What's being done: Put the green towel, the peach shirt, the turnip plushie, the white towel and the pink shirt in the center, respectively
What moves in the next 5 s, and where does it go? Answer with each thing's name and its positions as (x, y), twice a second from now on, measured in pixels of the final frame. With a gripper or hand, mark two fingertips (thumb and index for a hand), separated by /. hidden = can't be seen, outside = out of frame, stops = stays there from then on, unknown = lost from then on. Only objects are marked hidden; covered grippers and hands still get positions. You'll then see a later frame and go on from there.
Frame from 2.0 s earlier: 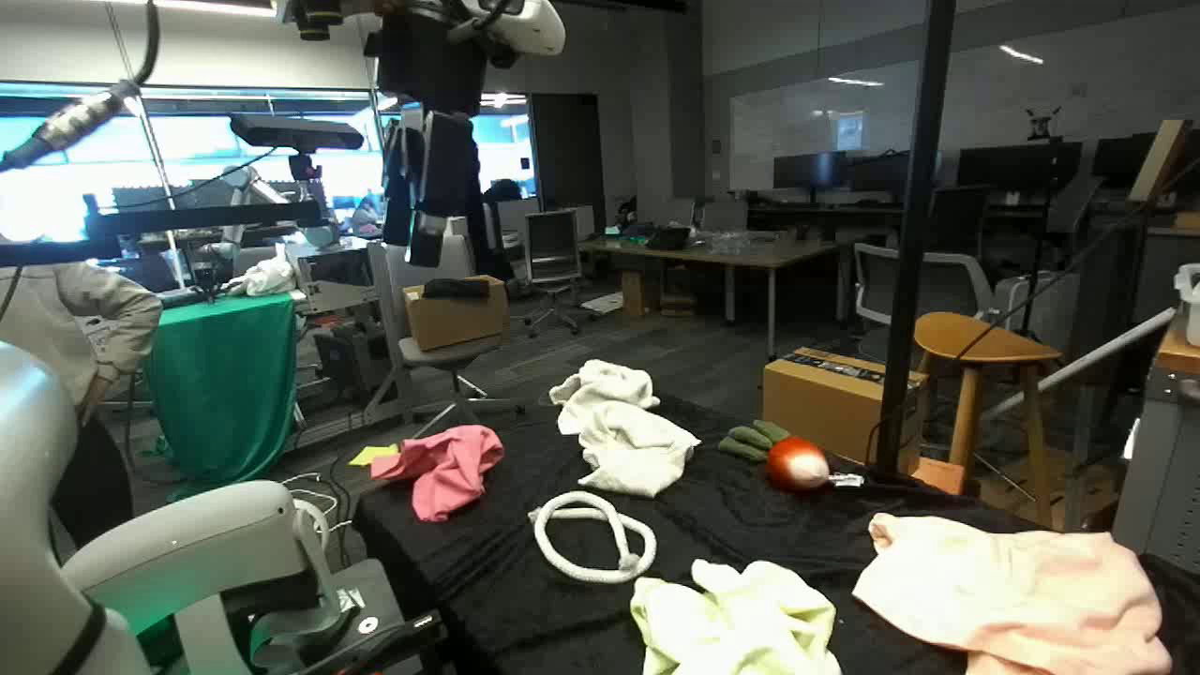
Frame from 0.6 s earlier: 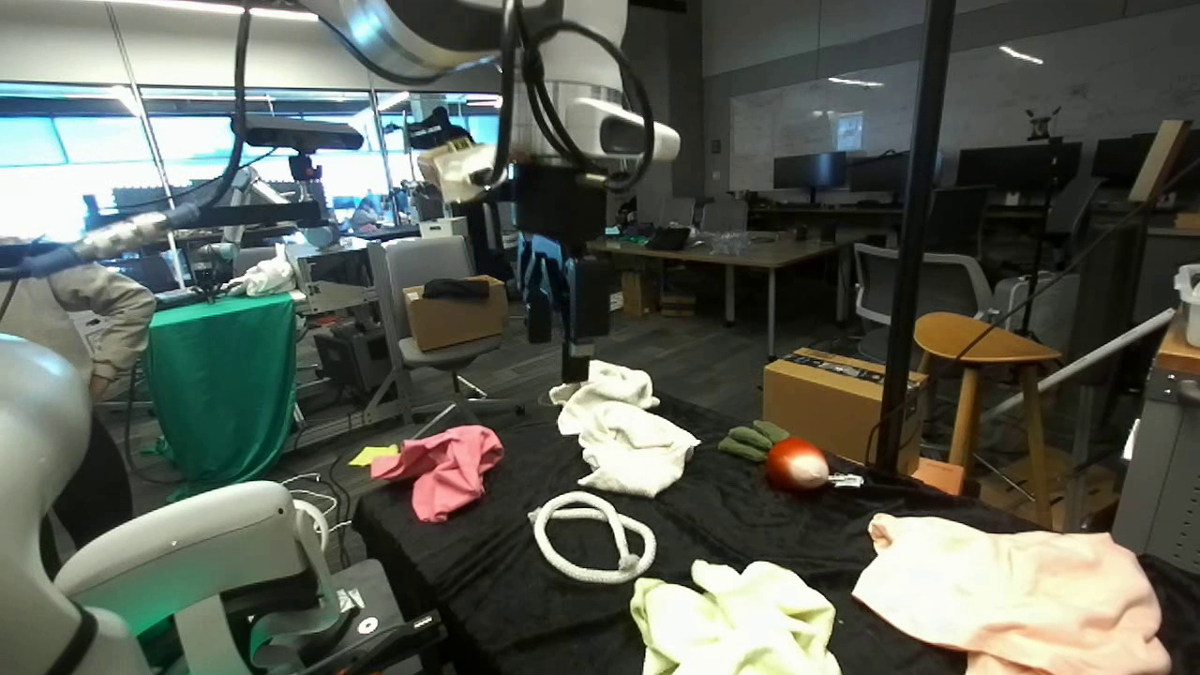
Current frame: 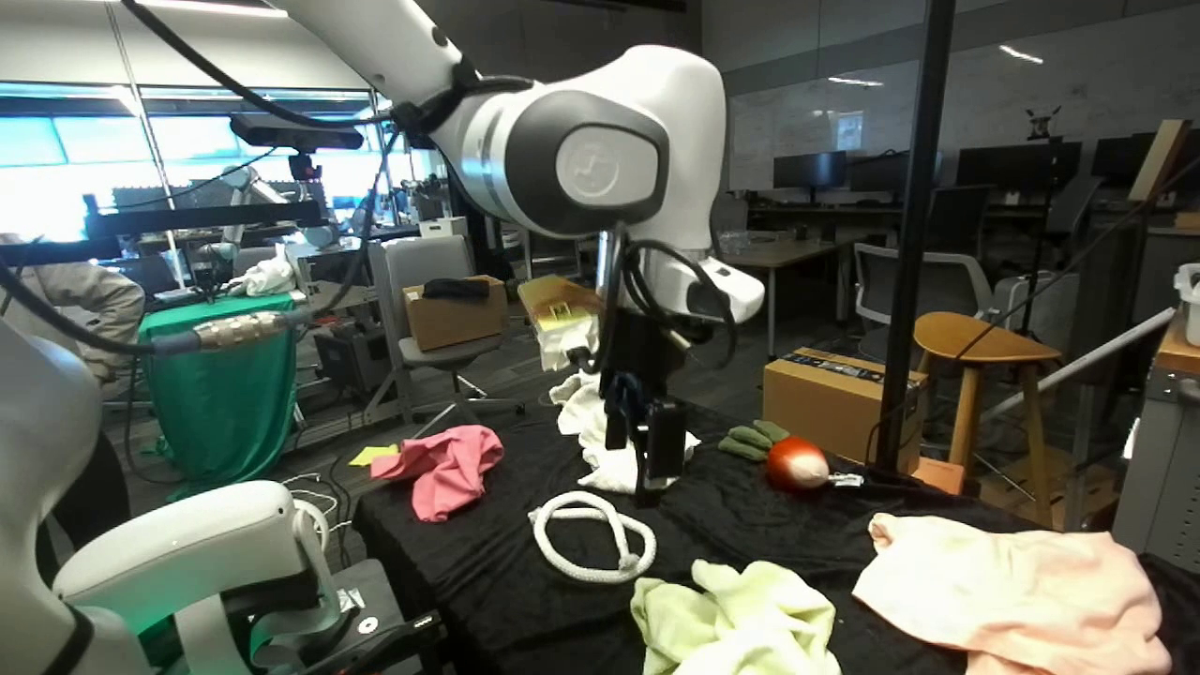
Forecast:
light green towel: (735, 630) (735, 630) (735, 630) (735, 630) (733, 633) (729, 637) (722, 631) (697, 595) (626, 513) (560, 440) (557, 482)
human hand on the left: outside outside outside outside outside outside outside outside outside (54, 319)/(90, 320) (76, 344)/(112, 347)
gripper: (649, 504)/(618, 451) (677, 596)/(648, 530) (722, 632)/(689, 563) (751, 673)/(715, 598) outside/(714, 622) outside/(704, 648) (707, 656)/(702, 646) (692, 580)/(686, 573) (618, 455)/(612, 451) (558, 419)/(550, 414) (570, 406)/(534, 386)

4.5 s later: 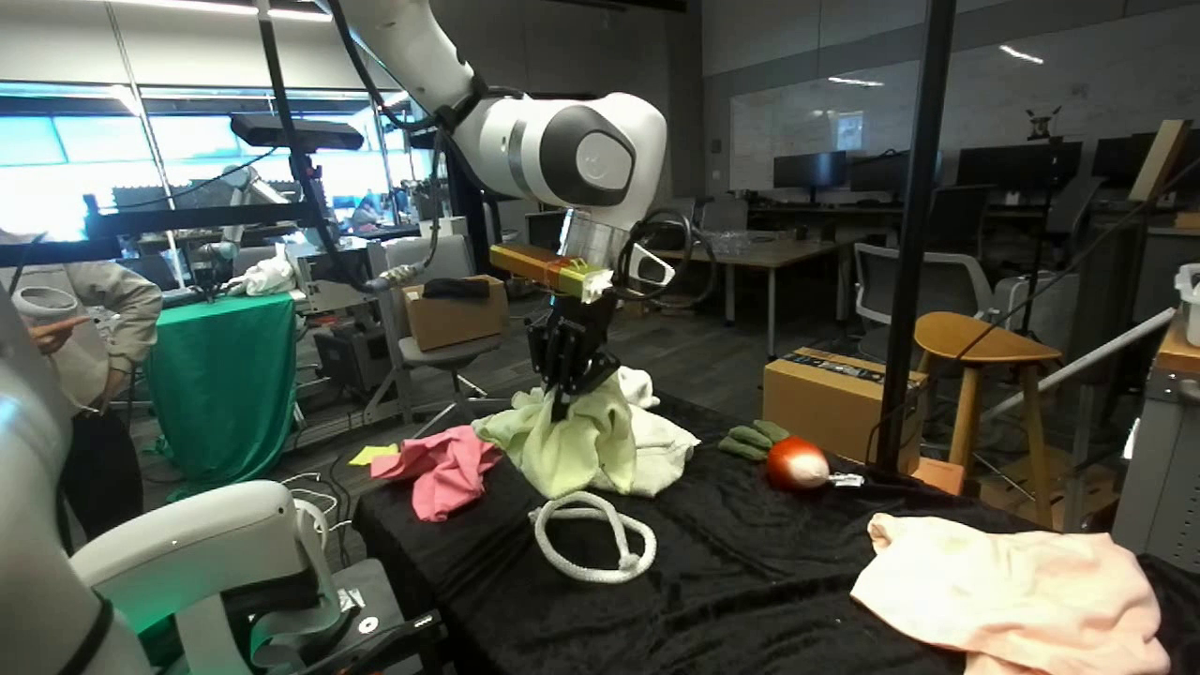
light green towel: (561, 437) (557, 479) (554, 521) (553, 538) stops
human hand on the left: (52, 317)/(88, 319) (74, 343)/(111, 345) (96, 368)/(133, 372) (113, 411)/(149, 415) (119, 466)/(154, 472) outside outside outside outside (78, 549)/(104, 559) (74, 542)/(103, 550)
gripper: (559, 420)/(553, 415) (568, 407)/(534, 388) (643, 391)/(592, 365) (785, 403)/(721, 374) (886, 446)/(813, 410) (952, 509)/(874, 466) (1001, 554)/(920, 505) (1019, 598)/(936, 544) (1029, 608)/(949, 552) (1054, 592)/(976, 538) (1052, 593)/(991, 550)

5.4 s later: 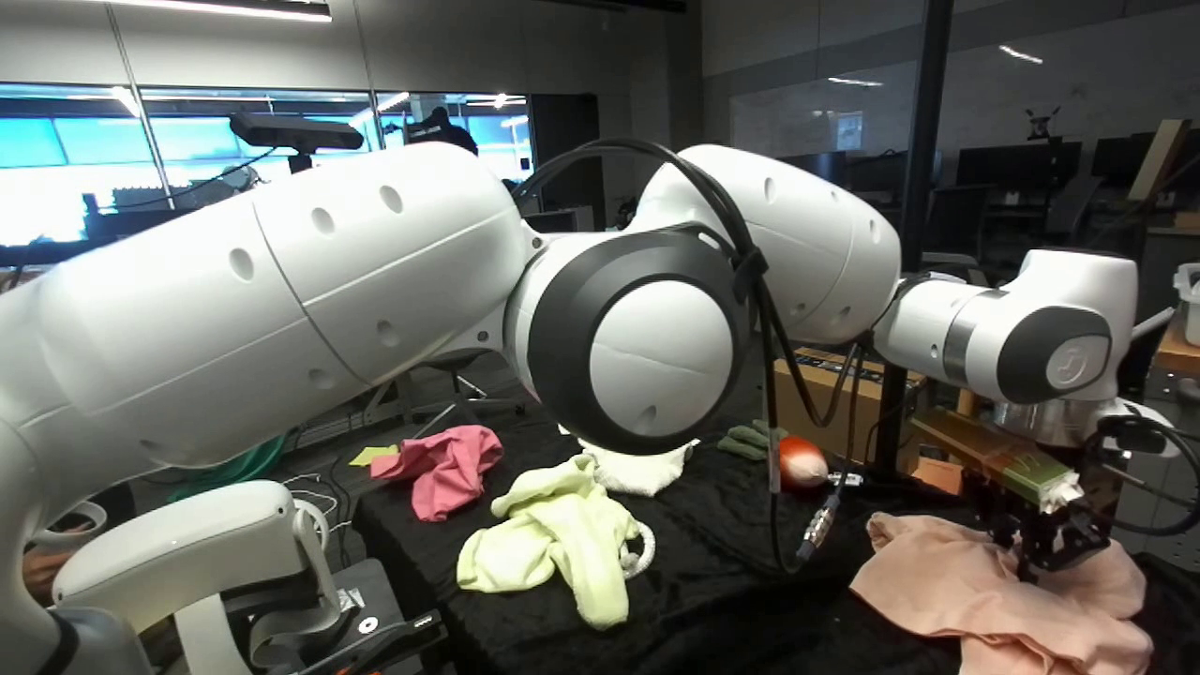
peach shirt: (1005, 596) (990, 580) (964, 561) (868, 523) (771, 485) (661, 446) (560, 421) (537, 412) (573, 490) (584, 530) (585, 533)
human hand on the left: (69, 533)/(101, 536) outside outside outside outside outside (22, 272)/(49, 274) (28, 279)/(56, 281) (33, 288)/(61, 288) (69, 301)/(102, 299) (122, 322)/(156, 319)
gripper: (1031, 589)/(1004, 571) (1002, 571)/(993, 565) (988, 517)/(979, 512) (929, 478)/(920, 473) (819, 418)/(811, 414) (676, 376)/(669, 374) (549, 349)/(543, 348) (546, 345)/(541, 344) (576, 350)/(564, 347) (608, 353)/(570, 342) (655, 344)/(607, 330)

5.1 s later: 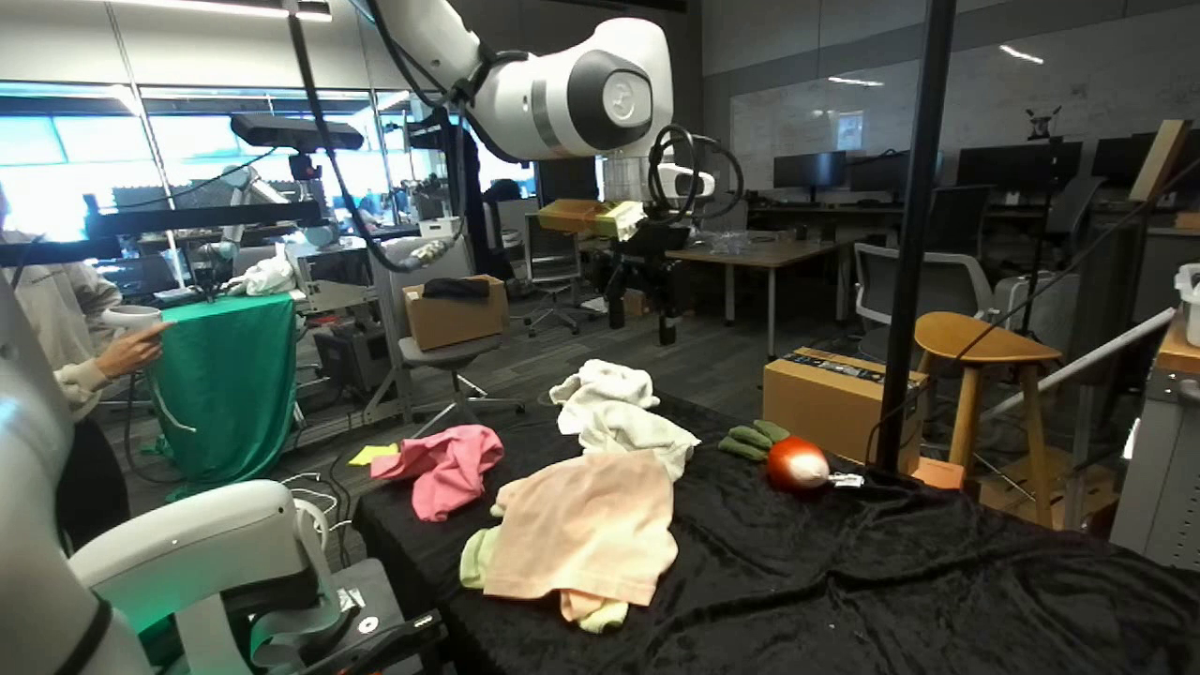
red turnip plushie: (782, 458) (782, 458) (782, 458) (782, 458) (782, 458) (784, 459) (784, 459) (782, 459) (783, 463) (749, 447) (709, 429)
human hand on the left: (137, 328)/(171, 324) (181, 356)/(218, 355) (189, 384)/(227, 386) (175, 408)/(210, 406) (161, 431)/(193, 426) (163, 442)/(195, 440) (163, 443)/(193, 441) (156, 450)/(184, 449) (151, 445)/(179, 445) outside outside
gripper: (668, 342)/(620, 328) (716, 359)/(668, 343) (760, 376)/(710, 360) (794, 412)/(743, 393) (820, 448)/(769, 425) (843, 468)/(792, 445) (844, 477)/(796, 452) (835, 480)/(790, 454) (822, 483)/(796, 465) (813, 474)/(803, 468) (768, 446)/(759, 441)

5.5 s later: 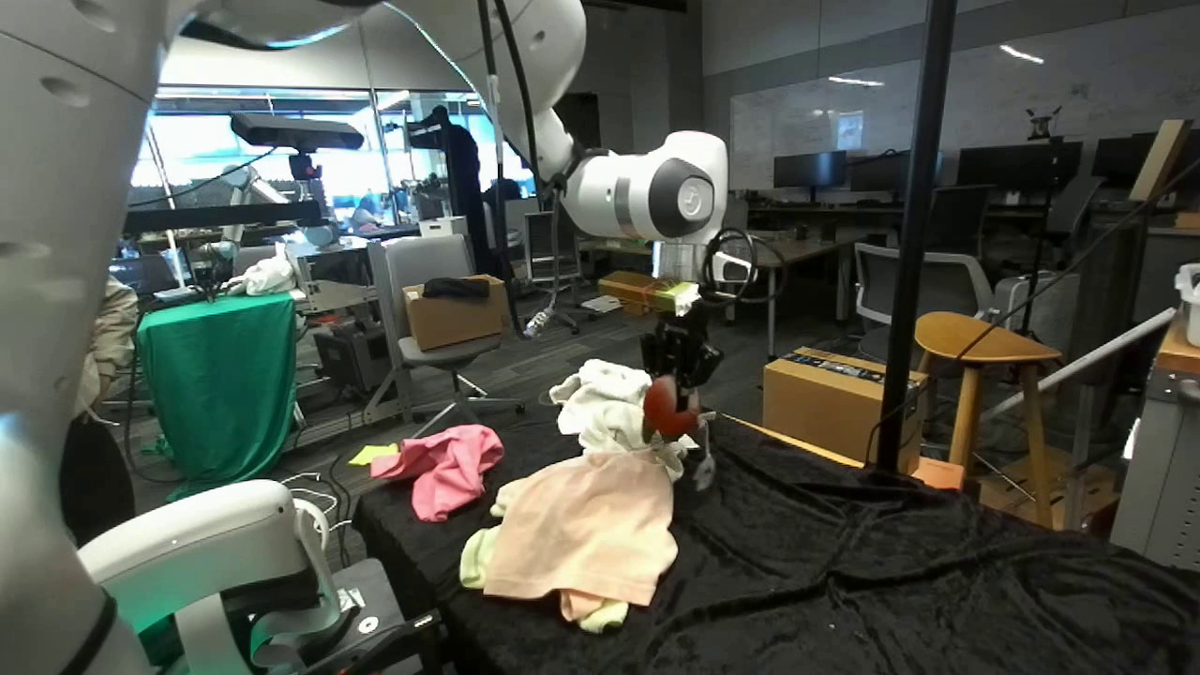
red turnip plushie: (671, 412) (623, 411) (616, 420) (619, 432) (623, 444) stops
human hand on the left: outside (94, 332)/(127, 328) (97, 330)/(131, 327) (102, 328)/(136, 325) (107, 326)/(141, 323) (139, 312)/(172, 306) (186, 296)/(221, 292) (201, 296)/(231, 293) (208, 299)/(238, 294) (219, 306)/(245, 300) (223, 314)/(246, 307)
gripper: (683, 410)/(673, 406) (631, 400)/(621, 397) (630, 396)/(620, 393) (634, 398)/(615, 390) (644, 395)/(605, 379) (641, 389)/(601, 374) (610, 359)/(569, 352) (594, 346)/(553, 344) (582, 346)/(544, 343) (580, 346)/(545, 341) (577, 357)/(543, 350)

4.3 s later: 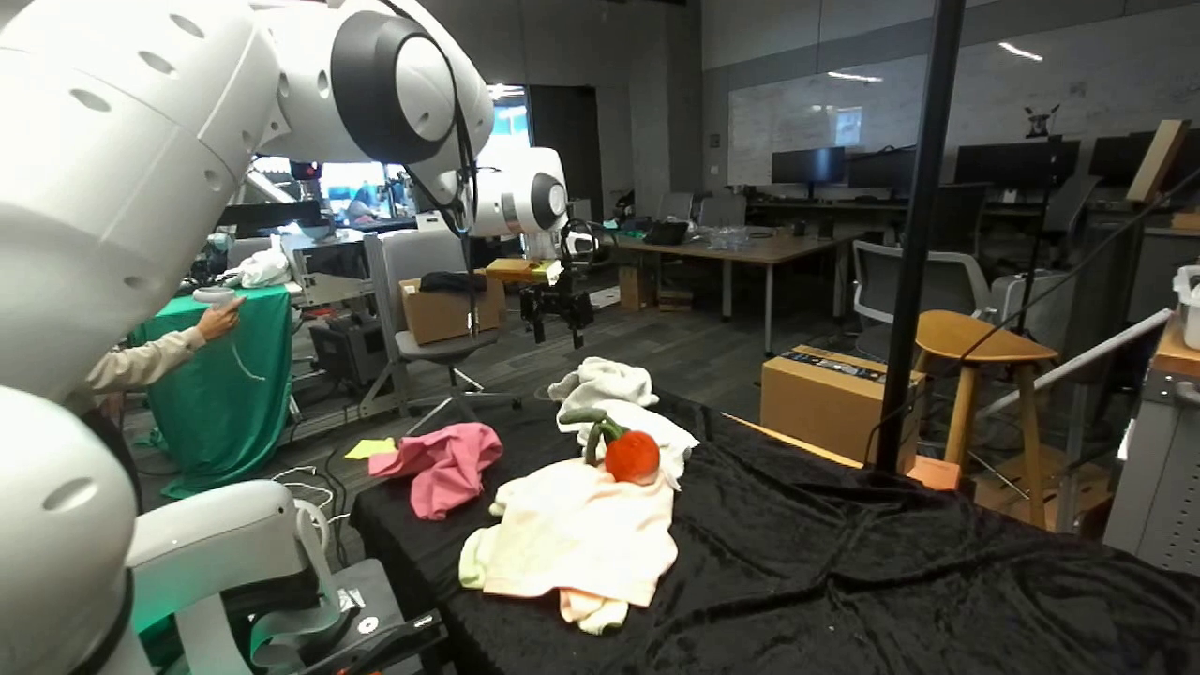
white towel: (602, 392) (602, 392) (602, 392) (602, 392) (604, 393) (606, 393) (613, 386) (625, 371) (636, 356) (630, 345) (588, 348)
human hand on the left: (217, 304)/(246, 298) (221, 311)/(244, 303) (229, 323)/(251, 315) (239, 333)/(260, 327) (237, 341)/(257, 336) (234, 349)/(253, 345) outside outside outside outside outside
human hand on the right: outside outside outside outside outside outside outside outside (118, 403)/(137, 418) (109, 405)/(128, 423) (98, 413)/(116, 434)
gripper: (580, 345)/(544, 341) (579, 353)/(545, 347) (575, 365)/(542, 358) (602, 373)/(569, 367) (622, 386)/(589, 381) (620, 393)/(595, 389) (612, 393)/(605, 391) (622, 385)/(617, 385) (642, 319)/(638, 320) (632, 285)/(628, 287) (584, 277)/(578, 279)

